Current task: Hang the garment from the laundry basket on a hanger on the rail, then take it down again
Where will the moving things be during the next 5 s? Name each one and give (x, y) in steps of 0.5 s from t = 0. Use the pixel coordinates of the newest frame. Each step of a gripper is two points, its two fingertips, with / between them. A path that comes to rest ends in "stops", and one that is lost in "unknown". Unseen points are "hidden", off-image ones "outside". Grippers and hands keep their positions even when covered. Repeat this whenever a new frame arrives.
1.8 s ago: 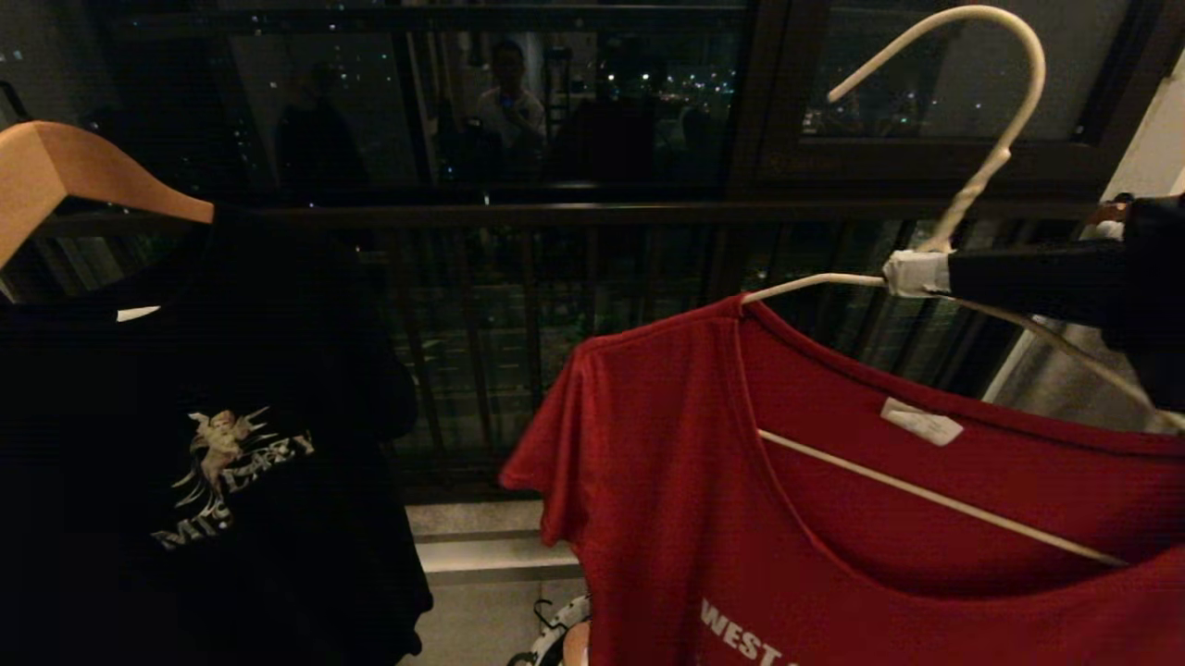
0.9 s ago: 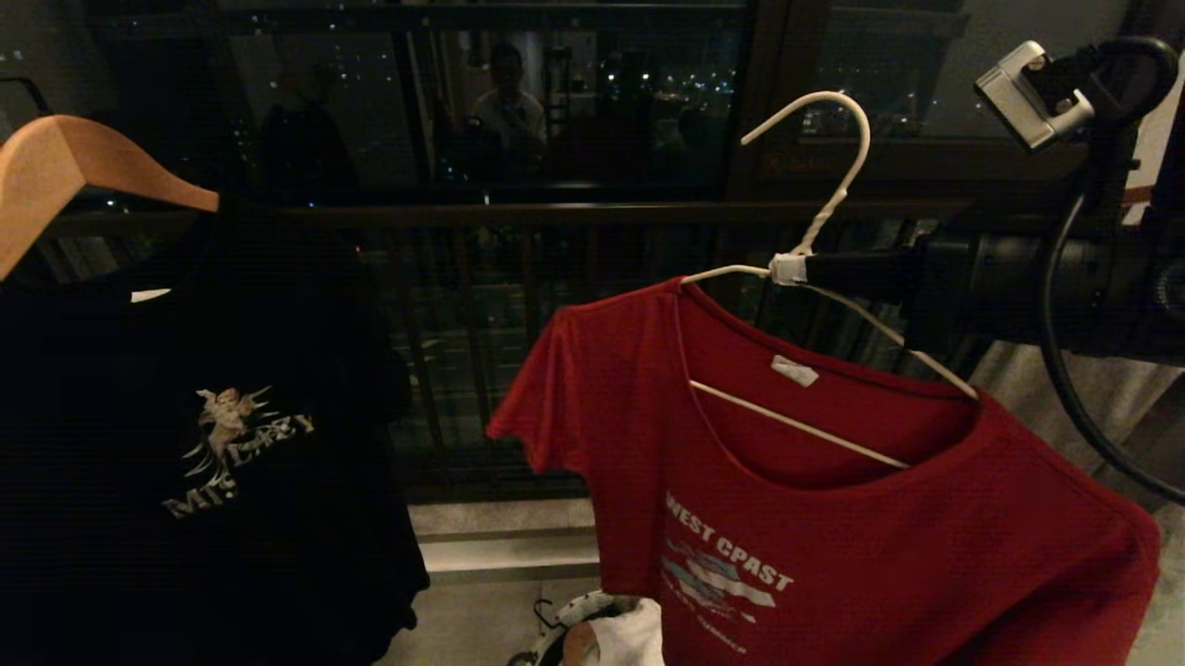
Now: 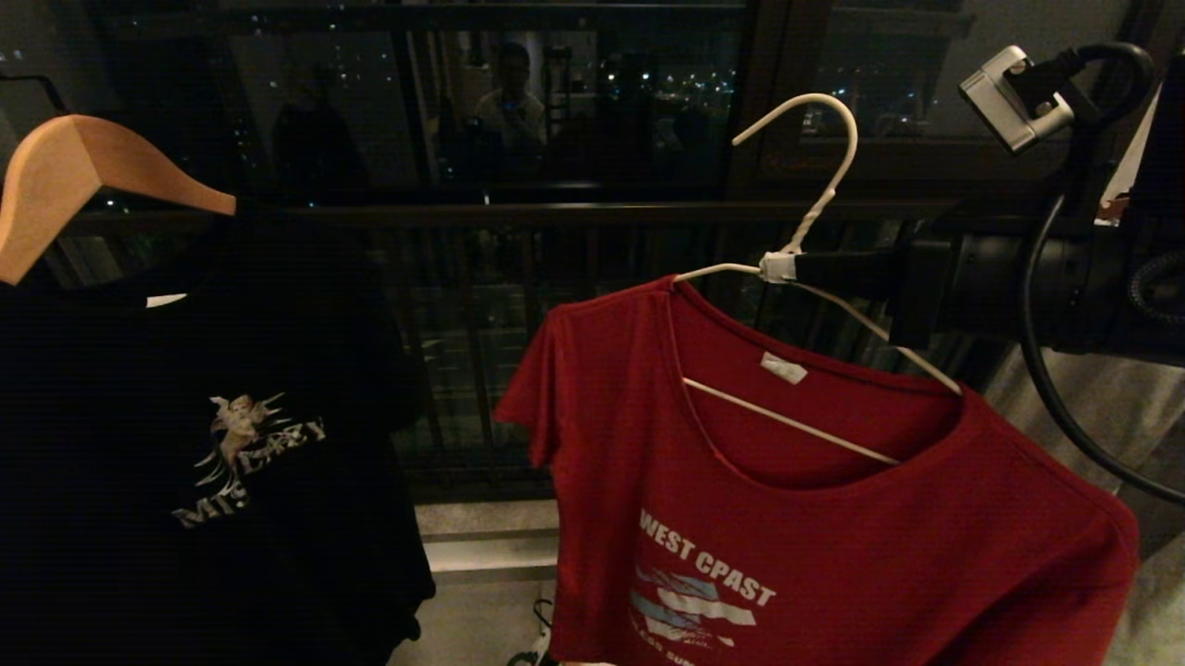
red printed T-shirt: (818, 505) (826, 505) (818, 498) (798, 486) (739, 481) (697, 478) (689, 477) stops
white wire hanger: (802, 326) (804, 323) (799, 310) (788, 288) (727, 304) (685, 316) (678, 317) stops
robot's left gripper: outside outside outside (206, 513)/(209, 515) (366, 382)/(368, 383) (451, 372)/(453, 372) (489, 357)/(491, 357) (498, 363)/(504, 366) (495, 346)/(520, 360) (489, 334)/(520, 351) (497, 338)/(529, 355)
robot's right gripper: (782, 273)/(783, 272) (786, 269)/(787, 268) (786, 268)/(787, 268) (773, 235)/(774, 235) (712, 256)/(714, 255) (667, 273)/(668, 273) stops

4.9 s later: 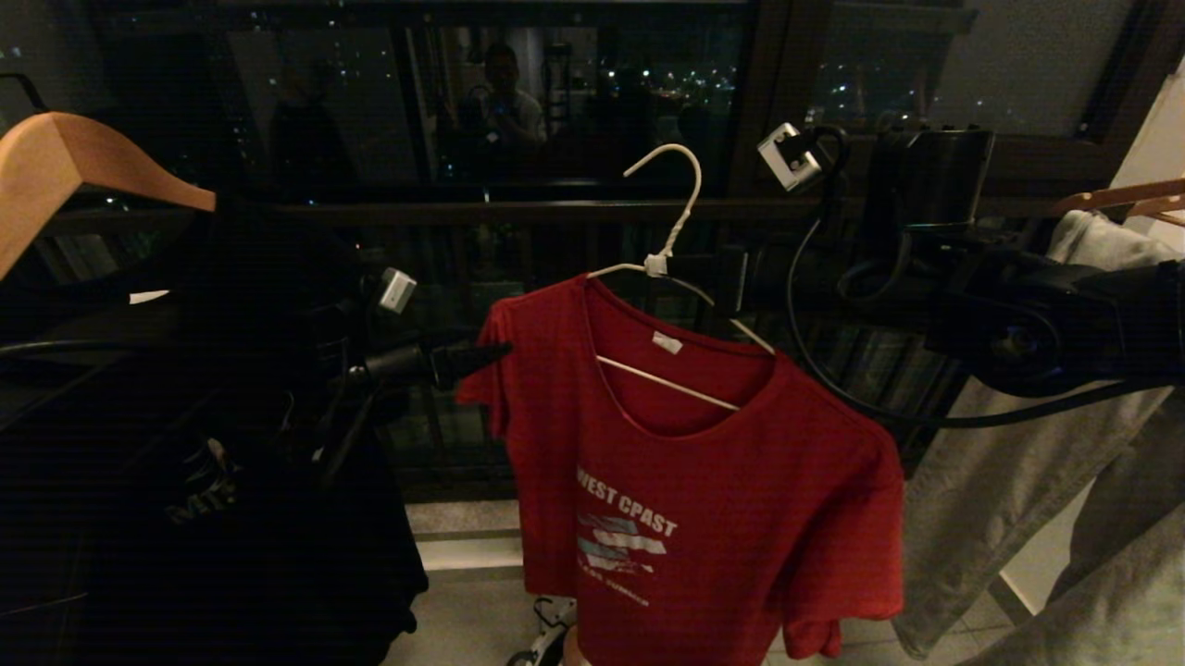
red printed T-shirt: (685, 475) (687, 474) (681, 468) (657, 459) (644, 452) (634, 446) (650, 452) (666, 458) (677, 463) (666, 464) (657, 464)
white wire hanger: (676, 313) (676, 309) (674, 305) (669, 302) (667, 301) (665, 300) (666, 297) (667, 294) (667, 293) (657, 294) (648, 294)
robot's left gripper: (495, 335)/(527, 353) (508, 344)/(533, 358) (510, 338)/(512, 338) (492, 317)/(494, 318) (464, 294)/(465, 294) (466, 298)/(473, 298) (467, 296)/(491, 295) (521, 311)/(539, 310) (549, 306)/(551, 306) (548, 303)/(550, 304) (549, 294)/(551, 294)
robot's right gripper: (662, 272)/(663, 272) (664, 267)/(665, 266) (664, 264)/(665, 264) (666, 261)/(667, 261) (669, 258)/(670, 258) (669, 259)/(670, 259) (667, 259)/(668, 259) (666, 254)/(667, 254) (654, 253)/(655, 253) (645, 254)/(646, 254) (631, 257)/(632, 257)

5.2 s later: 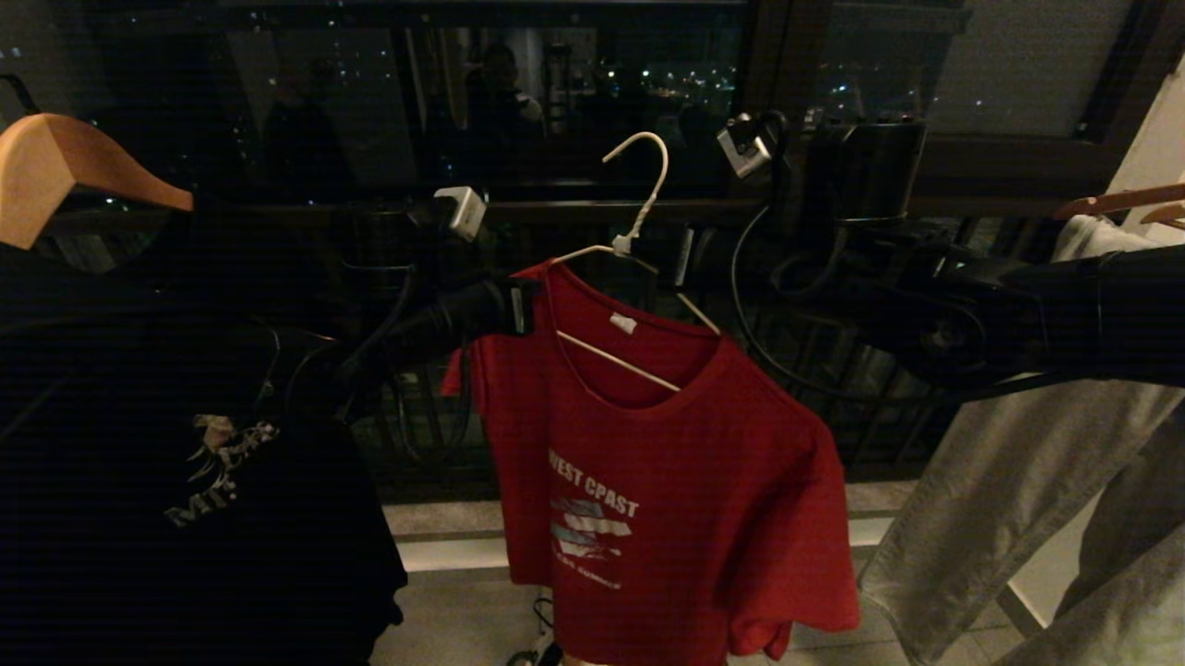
red printed T-shirt: (654, 464) (657, 462) (653, 461) (650, 460) (651, 458) (647, 456) (632, 449) (618, 442) (611, 438) (606, 432) (603, 427)
white wire hanger: (644, 294) (641, 292) (640, 290) (639, 288) (640, 285) (638, 288) (633, 293) (627, 298) stops
robot's left gripper: (550, 291)/(556, 291) (536, 297)/(583, 301) (521, 291)/(586, 300) (504, 290)/(577, 305) (497, 284)/(573, 299) (502, 275)/(552, 286) (521, 278)/(524, 279) (493, 252)/(495, 252) (477, 247)/(480, 248) (468, 249)/(470, 249) (459, 244)/(462, 244)

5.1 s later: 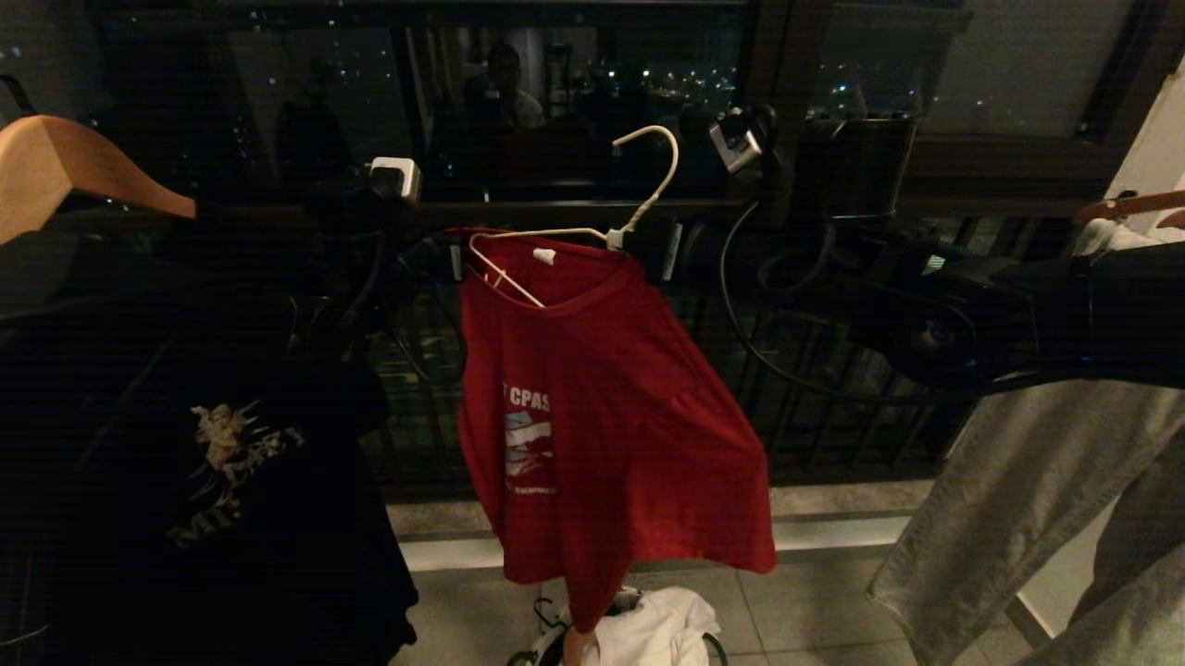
red printed T-shirt: (602, 426) (600, 429) (606, 433) (616, 439) (618, 439) (617, 441) (617, 453) (622, 487) (628, 524) (627, 528) (648, 541)
white wire hanger: (618, 298) (617, 296) (617, 295) (618, 294) (618, 296) (618, 307) (617, 329) (617, 360) (622, 405) (622, 413) (619, 414)
robot's left gripper: (457, 241)/(460, 241) (452, 249)/(455, 249) (464, 267)/(466, 268) (494, 296)/(496, 296) (500, 304)/(502, 305) (504, 312)/(506, 312) (508, 330)/(510, 330) (528, 368)/(531, 368) (530, 407)/(532, 408) (524, 408)/(541, 415) (509, 392)/(552, 408)
robot's right gripper: (628, 246)/(629, 246) (628, 244)/(630, 244) (628, 243)/(630, 243) (627, 241)/(629, 241) (630, 242)/(632, 242) (630, 251)/(632, 251) (627, 276)/(629, 276) (627, 310)/(629, 310) (634, 352)/(635, 352) stops

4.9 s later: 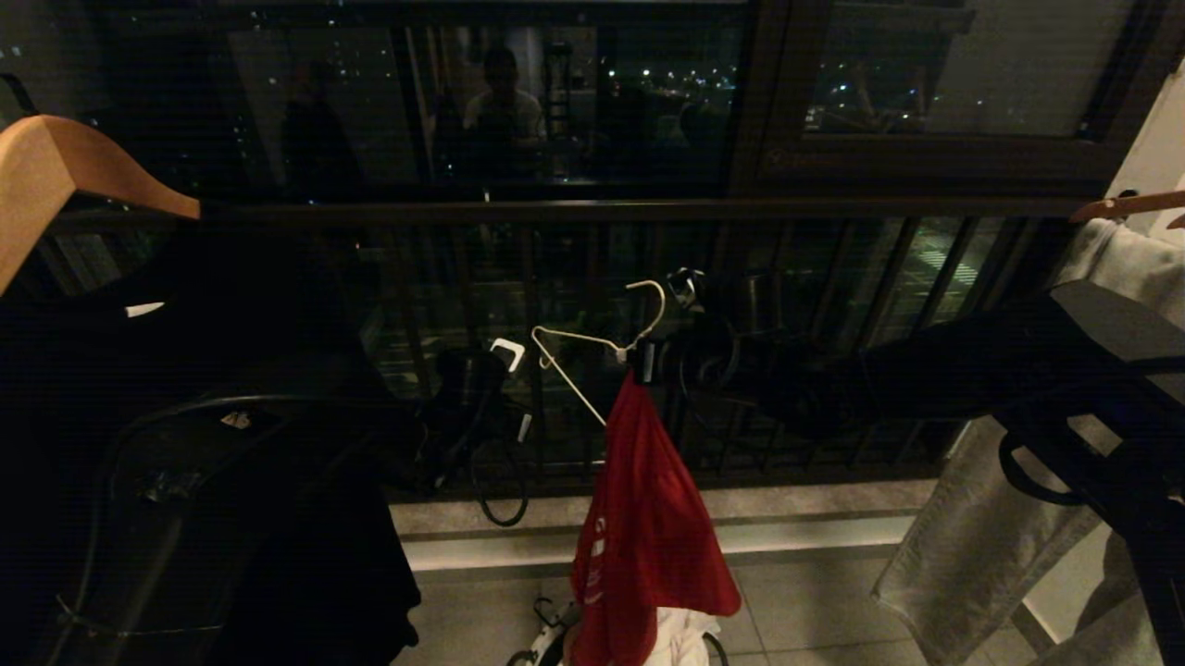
red printed T-shirt: (648, 540) (650, 549) (644, 535) (630, 517) (631, 507) (630, 502) (629, 496) (636, 605) (622, 632) (611, 646) (611, 646)
white wire hanger: (618, 413) (622, 426) (614, 412) (603, 395) (602, 381) (604, 371) (602, 359) (604, 343) (604, 345) stops
robot's left gripper: (511, 396)/(552, 412) (499, 351)/(536, 362) (520, 375)/(522, 376) (534, 414)/(535, 415) (555, 438)/(559, 439) (563, 433)/(593, 451) (572, 436)/(612, 463) (590, 448)/(634, 480) (568, 416)/(613, 444) (555, 390)/(585, 406) (558, 387)/(560, 388)
robot's right gripper: (632, 361)/(633, 361) (633, 375)/(635, 375) (620, 363)/(622, 363) (612, 345)/(613, 345) (614, 330)/(615, 330) (616, 320)/(618, 320) (616, 307)/(617, 307) (619, 294)/(621, 294) (617, 296)/(618, 296) (621, 300)/(622, 301) (627, 299)/(629, 300)

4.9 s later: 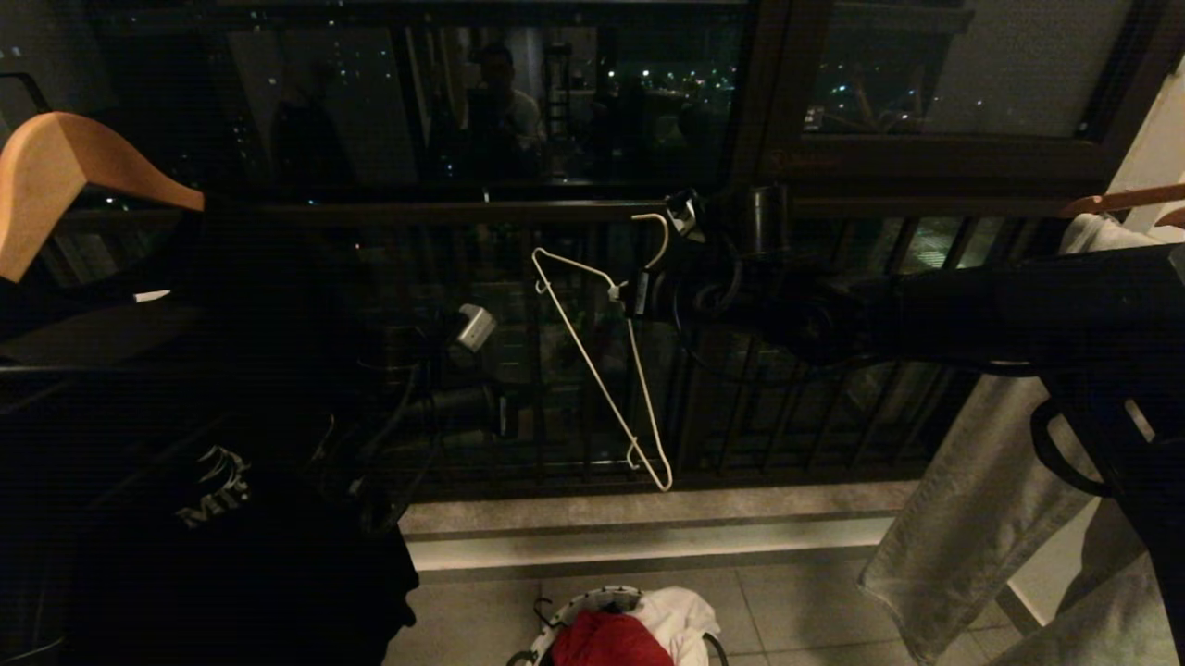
white wire hanger: (611, 348) (616, 352) (624, 377) (674, 411) (752, 431) (838, 376) (883, 244) (928, 193) (950, 169) (959, 158) (939, 168)
robot's left gripper: (563, 394)/(565, 395) (539, 362)/(541, 362) (526, 338)/(529, 338) (512, 342)/(515, 343) (513, 357)/(516, 358) (491, 340)/(494, 341) (463, 311)/(466, 313) (443, 291)/(446, 292) stops
robot's right gripper: (626, 300)/(627, 300) (630, 302)/(631, 302) (633, 331)/(635, 331) (678, 358)/(680, 358) (764, 361)/(766, 361) (851, 307)/(853, 307) (902, 185)/(904, 185) (950, 127)/(953, 128) (984, 89)/(987, 89) (989, 83)/(992, 84) (957, 100)/(960, 100)

